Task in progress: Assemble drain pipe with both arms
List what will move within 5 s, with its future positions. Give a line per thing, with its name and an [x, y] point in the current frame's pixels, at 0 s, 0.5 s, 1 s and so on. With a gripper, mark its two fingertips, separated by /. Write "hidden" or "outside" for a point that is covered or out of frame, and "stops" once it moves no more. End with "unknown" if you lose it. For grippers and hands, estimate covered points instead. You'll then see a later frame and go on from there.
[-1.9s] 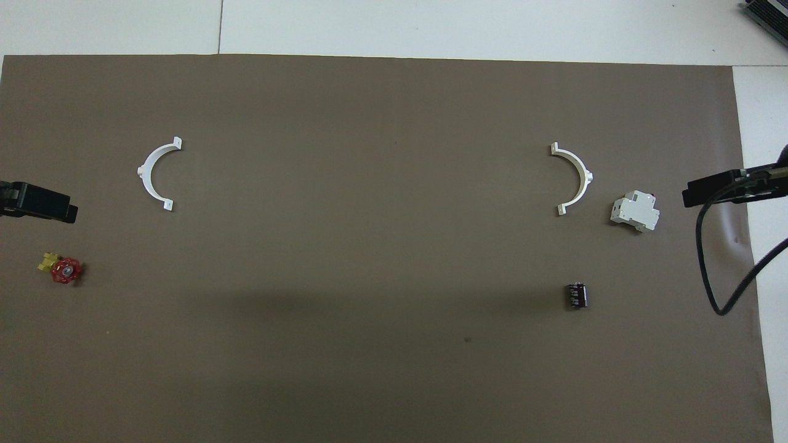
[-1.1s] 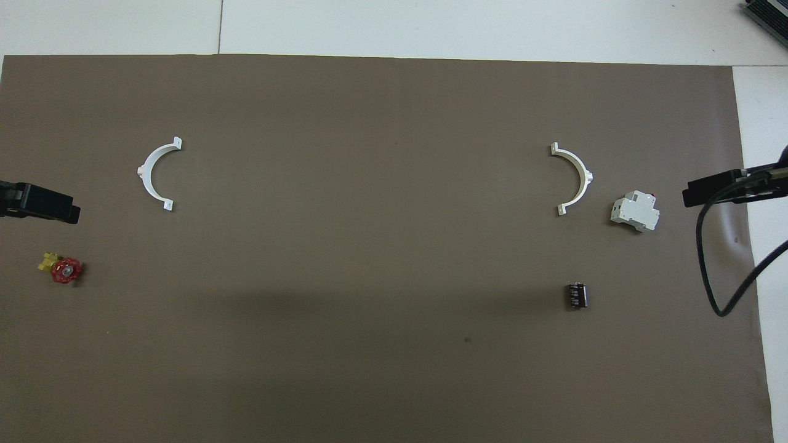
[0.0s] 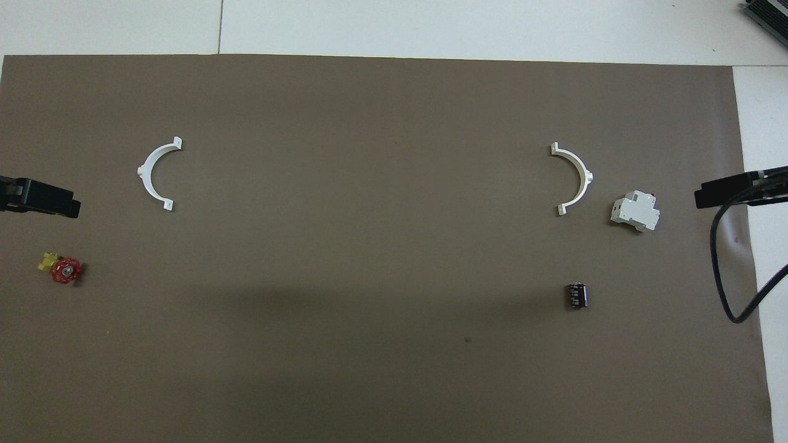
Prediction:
white half-ring pipe clamp: [571, 178] [571, 178] [571, 178] [571, 178] [572, 181] [573, 184] [563, 185] [527, 169] [484, 157] [431, 156] [379, 168]
robot's left gripper: [70, 208]/[0, 202] [72, 201]/[2, 195] [69, 193]/outside [70, 190]/[1, 185] [94, 180]/[31, 176] [123, 166]/[68, 163] [146, 172]/[97, 171] [154, 171]/[109, 171] [156, 169]/[116, 170] [156, 168]/[122, 169] [147, 169]/[138, 169]
robot's right gripper: [774, 192]/[702, 199] [711, 164]/[651, 170] [647, 148]/[600, 152] [612, 166]/[580, 168] [600, 185]/[576, 186] [596, 192]/[581, 191] [582, 191]/[579, 191] [551, 174]/[548, 174] [497, 167]/[494, 166] [444, 171]/[441, 169] [386, 180]/[383, 179]

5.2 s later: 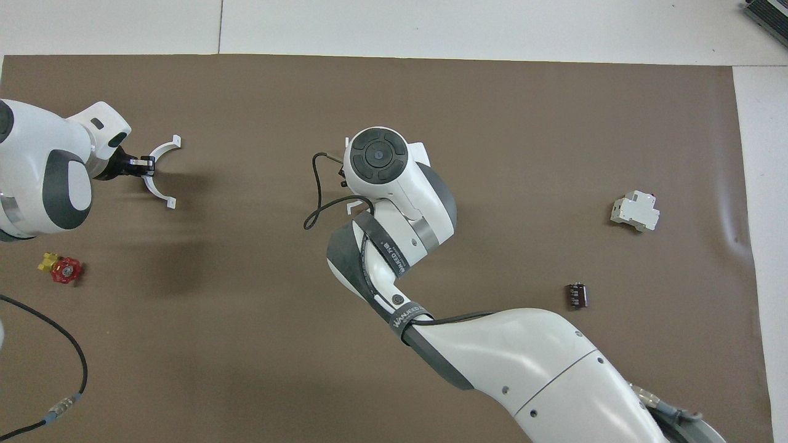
white half-ring pipe clamp: [160, 172] [165, 165] [211, 158] [268, 163] [310, 173] [324, 173] [327, 174] stops
robot's left gripper: [147, 169]/[138, 169] [151, 161]/[141, 161] [196, 150]/[187, 149] [259, 157]/[250, 156] [298, 169]/[289, 168] [312, 168]/[303, 167] stops
robot's right gripper: [374, 190]/[371, 189] [370, 192]/[367, 191] [379, 197]/[356, 183] [398, 184]/[366, 167] [499, 140]/[458, 126] [587, 137]/[537, 128] [620, 139]/[562, 129] [696, 174]/[632, 166] [731, 196]/[667, 189] [779, 181]/[713, 179] outside/[732, 187]

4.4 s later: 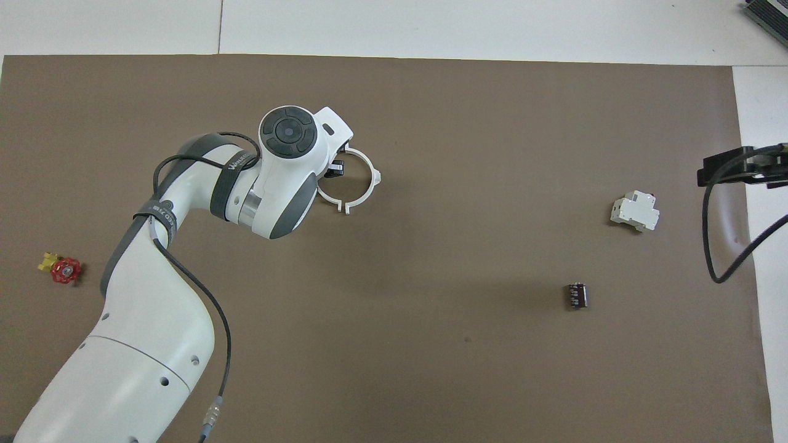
white half-ring pipe clamp: [330, 175] [331, 175] [331, 175] [331, 175] [332, 177] [332, 178] [336, 179] [347, 180] stops
white half-ring pipe clamp: [362, 177] [362, 177] [362, 177] [362, 177] [365, 177] [367, 178] [370, 179] [383, 180] stops
robot's left gripper: [315, 172]/[306, 172] [315, 172]/[306, 172] [316, 172]/[307, 172] [317, 173]/[308, 172] [322, 175]/[313, 175] [323, 175]/[314, 175] [324, 175]/[315, 175] [360, 180]/[326, 180] [350, 165]/[306, 165] [252, 168]/[201, 162] [134, 184]/[73, 179]
robot's right gripper: [769, 179]/[703, 178] outside/[733, 187] [787, 191]/[716, 189] [778, 193]/[708, 191] [786, 186]/[714, 184] [764, 189]/[698, 184] [761, 194]/[695, 189] stops

